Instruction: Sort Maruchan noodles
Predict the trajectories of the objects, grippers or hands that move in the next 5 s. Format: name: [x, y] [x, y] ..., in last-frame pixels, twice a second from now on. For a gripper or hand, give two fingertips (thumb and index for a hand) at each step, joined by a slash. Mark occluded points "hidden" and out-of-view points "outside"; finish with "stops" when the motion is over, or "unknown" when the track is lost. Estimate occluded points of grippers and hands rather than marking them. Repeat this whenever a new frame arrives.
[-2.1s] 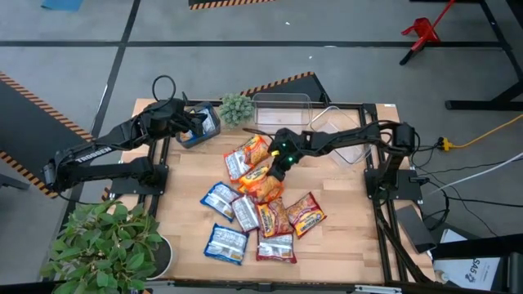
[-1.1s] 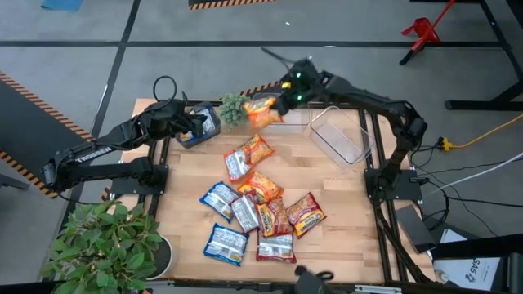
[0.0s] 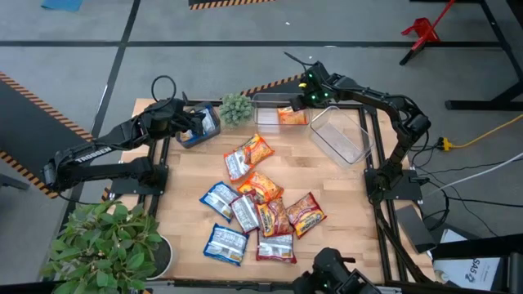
orange noodle packet with white label: [238, 164] [238, 164] [238, 166] [238, 164] [239, 163] [237, 157] [242, 137] [261, 108] [268, 101] [267, 110] [266, 116]
robot's right gripper: [293, 105]/[297, 104] [270, 125]/[273, 121] [253, 172]/[250, 160] [247, 176]/[240, 159] [245, 165]/[242, 156] [243, 159]/[243, 159] [241, 130]/[241, 130] [271, 92]/[271, 92] [276, 106]/[276, 106] [270, 111]/[272, 111] [266, 103]/[269, 103]

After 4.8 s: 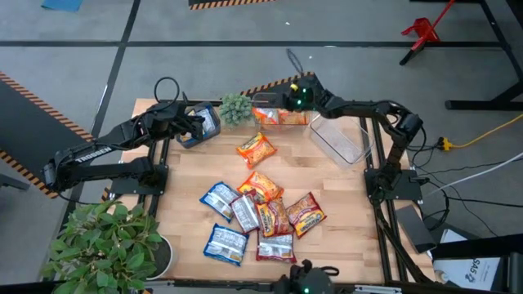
robot's right gripper: [269, 101]/[274, 103] [268, 118]/[272, 112] [266, 124]/[271, 114] [270, 119]/[270, 119] [265, 109]/[265, 108] [261, 122]/[266, 111] [266, 120]/[266, 119] [263, 103]/[263, 103] [267, 118]/[268, 115] [268, 140]/[268, 137] [284, 163]/[287, 159]

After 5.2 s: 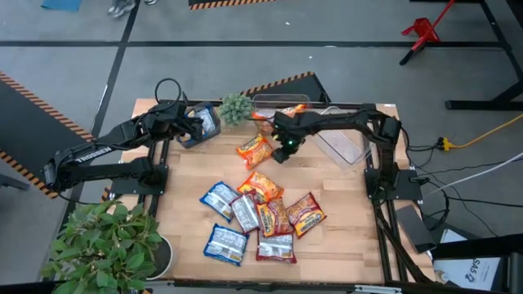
orange noodle packet: [256, 151] [256, 151] [256, 151] [254, 152] [250, 158] [251, 148] [260, 128] [278, 103] [285, 107] [291, 110] [291, 110]
robot's right gripper: [277, 161]/[281, 158] [265, 152]/[270, 148] [265, 151]/[272, 144] [259, 155]/[268, 149] [260, 161]/[260, 161] [256, 156]/[256, 156] [263, 121]/[263, 121] [287, 101]/[287, 101] [296, 105]/[296, 105] [299, 109]/[303, 107] [283, 149]/[287, 144]

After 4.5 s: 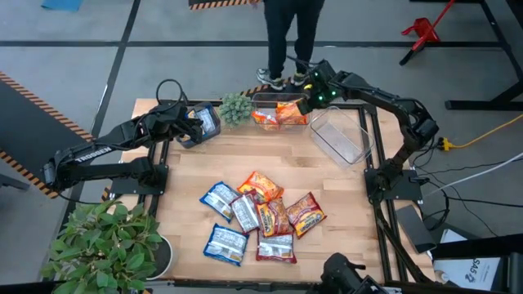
orange noodle packet: [261, 189] [260, 188] [259, 188] [259, 186] [262, 180] [267, 122] [271, 99] [272, 97] [273, 101] stops
human hand: outside outside outside outside outside outside [320, 283]/[315, 271] [318, 279]/[314, 265] [317, 273]/[311, 256] outside outside
robot's right gripper: [299, 109]/[303, 107] [283, 149]/[287, 144] [267, 184]/[271, 174] [266, 195]/[271, 185] [267, 184]/[267, 184] [272, 128]/[272, 128] [283, 95]/[283, 95] [279, 100]/[279, 100] [277, 99]/[277, 89] [283, 114]/[285, 107] [306, 195]/[307, 187]

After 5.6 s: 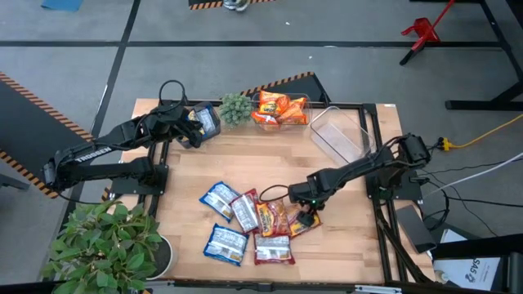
red and yellow noodle packet: [301, 217] [301, 216] [312, 172] [324, 129] [334, 123] [329, 126] [330, 123] [334, 130] stops
robot's right gripper: [305, 222]/[315, 207] [306, 215]/[308, 212] [310, 200]/[312, 198] [329, 136]/[332, 136] [338, 129]/[341, 130] [331, 131]/[338, 133] [327, 124]/[340, 125] [331, 124]/[342, 122] [295, 161]/[301, 156] [279, 207]/[289, 197] [270, 223]/[280, 213]

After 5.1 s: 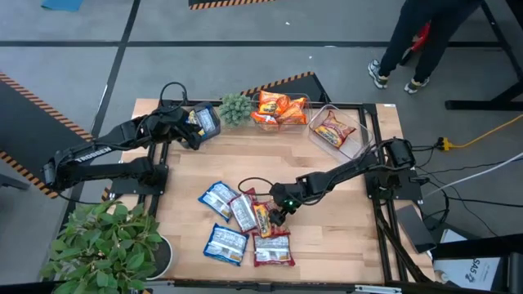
red and yellow noodle packet: [270, 218] [270, 213] [296, 164] [346, 140] [350, 142] [351, 145] [352, 145] [352, 145] [351, 146] stops
robot's right gripper: [270, 221]/[279, 211] [275, 212]/[275, 212] [301, 165]/[301, 165] [350, 137]/[351, 137] [355, 141]/[355, 141] [353, 147]/[358, 149] [346, 130]/[357, 133] [350, 135]/[355, 136] [345, 145]/[348, 146] [338, 121]/[340, 122] [334, 131]/[334, 131]

